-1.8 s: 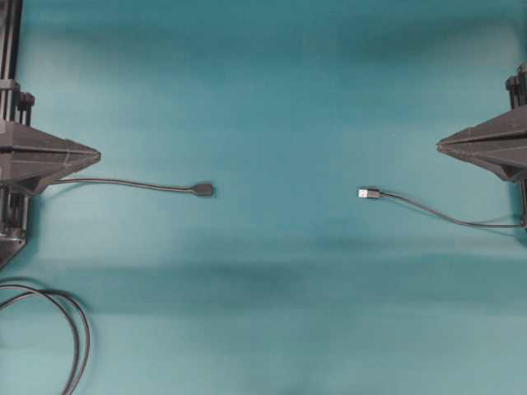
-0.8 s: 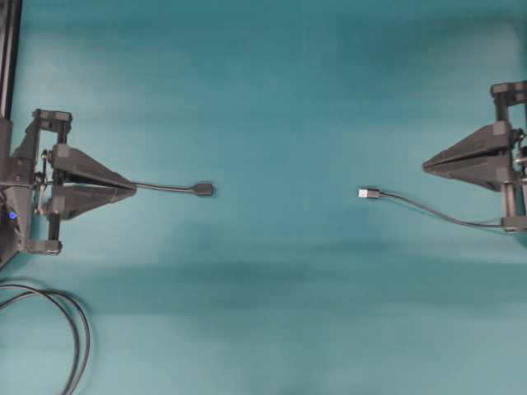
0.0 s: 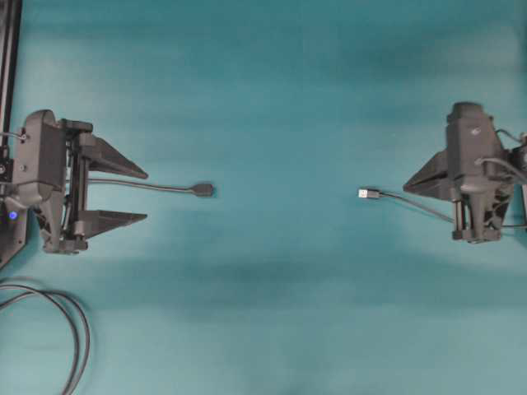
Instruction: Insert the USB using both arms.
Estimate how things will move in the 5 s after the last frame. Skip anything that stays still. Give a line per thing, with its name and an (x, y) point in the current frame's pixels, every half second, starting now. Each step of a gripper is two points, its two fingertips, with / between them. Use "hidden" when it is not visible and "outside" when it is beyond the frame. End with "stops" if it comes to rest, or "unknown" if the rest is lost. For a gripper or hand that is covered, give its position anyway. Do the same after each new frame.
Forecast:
black USB socket connector: (203, 189) (203, 189) (203, 189) (203, 189) (203, 189) (203, 189) (203, 189) (202, 190) (201, 192) (196, 198) (195, 202)
left gripper: (148, 176)/(147, 216) (155, 175)/(156, 213) (168, 176)/(168, 213) (178, 174)/(177, 212) (180, 167)/(179, 204) (189, 166)/(188, 203) (194, 168)/(193, 203) (203, 174)/(203, 203) (205, 186)/(203, 201) (200, 193)/(198, 205) (199, 197)/(198, 208)
right gripper: (403, 186)/(403, 188) (395, 183)/(395, 210) (383, 178)/(383, 209) (373, 172)/(373, 205) (370, 164)/(371, 197) (369, 166)/(370, 197) (369, 168)/(370, 197) (368, 172)/(369, 197) (366, 188)/(366, 199) (364, 192)/(364, 202) (367, 186)/(367, 195)

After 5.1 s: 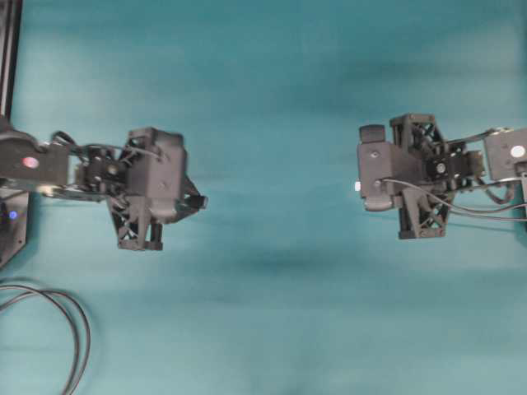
black USB socket connector: (196, 202) (168, 166) (178, 166) (202, 179) (233, 199) (252, 204) (262, 198) (268, 193) (273, 198) (278, 199) (279, 205)
silver-tipped USB plug: (366, 186) (378, 145) (382, 117) (372, 108) (350, 122) (331, 140) (318, 158) (306, 177) (303, 182) (301, 188) (301, 194)
left gripper: (201, 197)/(199, 208) (170, 164)/(171, 175) (180, 166)/(178, 176) (203, 179)/(200, 186) (233, 198)/(230, 204) (252, 202)/(249, 208) (262, 197)/(259, 202) (269, 192)/(265, 198) (274, 198)/(271, 202) (279, 198)/(276, 203) (281, 204)/(278, 209)
right gripper: (370, 181)/(370, 191) (379, 140)/(379, 150) (385, 110)/(384, 121) (377, 100)/(375, 109) (355, 113)/(355, 121) (335, 131)/(336, 139) (321, 148)/(323, 155) (309, 166)/(311, 173) (306, 171)/(308, 178) (305, 177)/(306, 184) (303, 183)/(304, 190)

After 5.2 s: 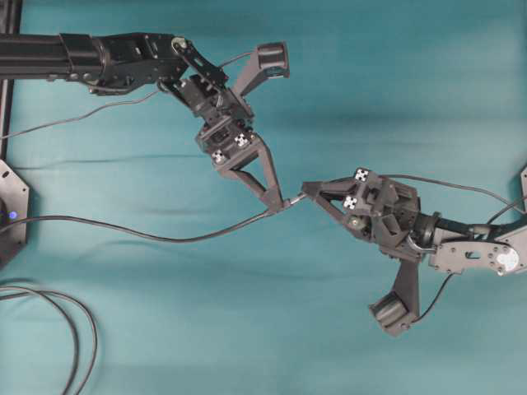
black USB socket connector: (279, 207) (283, 205) (282, 207) (276, 209) (278, 202) (282, 197) (286, 188) (289, 169) (285, 182) (282, 204) (283, 212)
silver-tipped USB plug: (301, 196) (303, 197) (299, 201) (295, 203) (297, 194) (301, 187) (306, 179) (307, 162) (304, 178) (300, 203) (299, 213)
left gripper: (282, 206)/(278, 211) (286, 203)/(282, 208) (286, 205)/(282, 210) (290, 202)/(287, 207) (293, 195)/(289, 199) (297, 188)/(294, 192) (300, 180)/(296, 185) (302, 163)/(298, 168) (299, 178)/(295, 184) (295, 201)/(293, 209) (295, 209)/(293, 218)
right gripper: (302, 185)/(304, 192) (304, 187)/(305, 193) (299, 192)/(300, 198) (292, 194)/(294, 201) (294, 185)/(296, 191) (297, 165)/(301, 176) (301, 169)/(307, 189) (324, 196)/(323, 221) (355, 205)/(345, 236) (393, 187)/(375, 220) (423, 158)/(402, 192)

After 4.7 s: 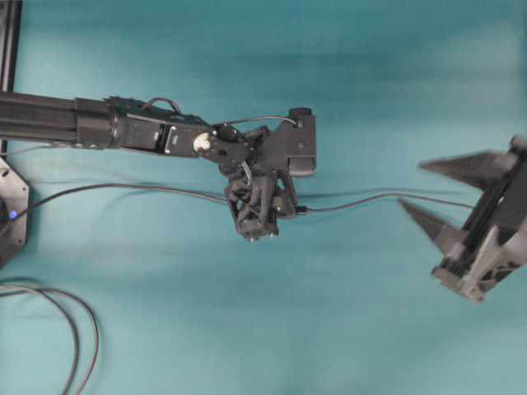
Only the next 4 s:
left gripper: (294, 207)/(292, 215) (295, 210)/(293, 220) (293, 192)/(291, 218) (263, 155)/(262, 197) (191, 152)/(191, 198) (146, 164)/(146, 208) (131, 168)/(129, 211) (124, 170)/(123, 213) (122, 170)/(120, 212)
right gripper: (420, 165)/(398, 199) (426, 153)/(404, 186) (434, 142)/(414, 175) (437, 118)/(420, 151) (454, 99)/(439, 136) (465, 97)/(450, 136) (467, 100)/(453, 141) (468, 104)/(455, 148) (466, 107)/(454, 151)

